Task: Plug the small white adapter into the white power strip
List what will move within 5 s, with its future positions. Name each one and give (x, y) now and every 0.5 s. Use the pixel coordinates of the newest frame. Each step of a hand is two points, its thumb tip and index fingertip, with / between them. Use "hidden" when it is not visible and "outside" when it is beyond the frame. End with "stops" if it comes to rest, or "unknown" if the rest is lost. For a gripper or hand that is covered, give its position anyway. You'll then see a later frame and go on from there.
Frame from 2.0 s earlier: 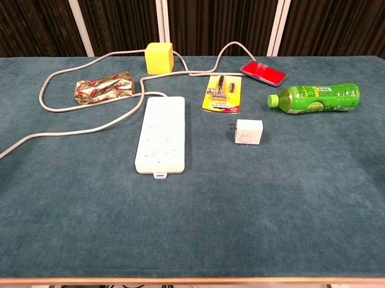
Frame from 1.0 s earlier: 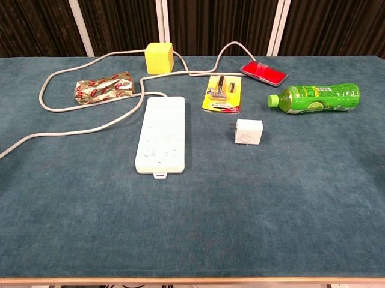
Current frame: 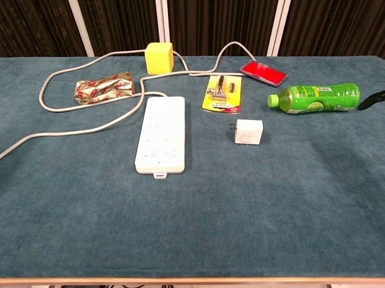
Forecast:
small white adapter: (248, 131) (248, 131) (248, 131) (248, 131) (246, 131) (238, 128) (228, 128) stops
five-fingered robot hand: (384, 146)/(359, 109) (347, 167)/(312, 132) (311, 166)/(282, 133) (298, 160)/(271, 128) (287, 158)/(262, 128) (273, 153)/(247, 123) (251, 139)/(228, 106) (246, 112)/(233, 76) (234, 124)/(226, 97) (228, 133)/(223, 110) (225, 137)/(222, 115)

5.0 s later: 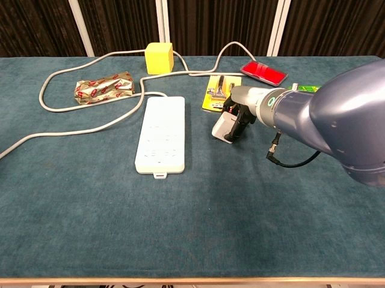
small white adapter: (228, 128) (227, 126) (224, 114) (229, 104) (213, 92) (196, 94) (187, 95) (179, 104) (177, 108) (179, 109) (179, 111)
five-fingered robot hand: (225, 137)/(222, 115) (224, 133)/(224, 112) (224, 121)/(220, 101) (230, 111)/(217, 91) (215, 97)/(199, 80) (196, 100)/(183, 81) (187, 101)/(176, 82) (178, 109)/(168, 90) (176, 113)/(166, 94) (178, 115)/(167, 95) (178, 116)/(167, 97)

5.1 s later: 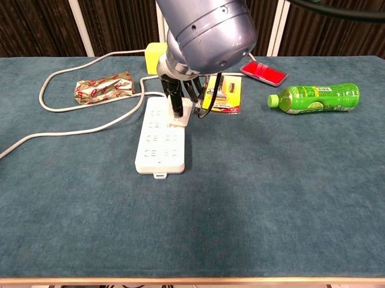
small white adapter: (179, 112) (179, 113) (173, 115) (173, 115) (171, 115) (168, 116) (172, 118) stops
white power strip: (161, 136) (161, 137) (156, 138) (155, 138) (154, 137) (152, 138) (155, 140) stops
five-fingered robot hand: (178, 116)/(167, 97) (177, 118)/(167, 98) (172, 121)/(161, 101) (172, 122)/(160, 102) (170, 124)/(158, 103) (168, 124)/(156, 103) (172, 126)/(159, 103) (177, 130)/(158, 101) (202, 111)/(179, 76) (230, 110)/(203, 69) (226, 136)/(193, 88)

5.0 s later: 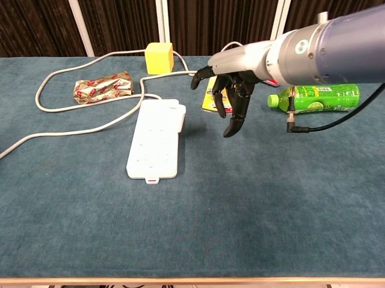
five-fingered robot hand: (226, 136)/(193, 88) (209, 146)/(179, 99) (200, 148)/(170, 102) (198, 152)/(169, 106) (194, 152)/(165, 106) (187, 155)/(158, 107) (189, 156)/(159, 107) (192, 157)/(162, 108) (195, 159)/(163, 109) (198, 160)/(166, 110) (195, 154)/(166, 104)

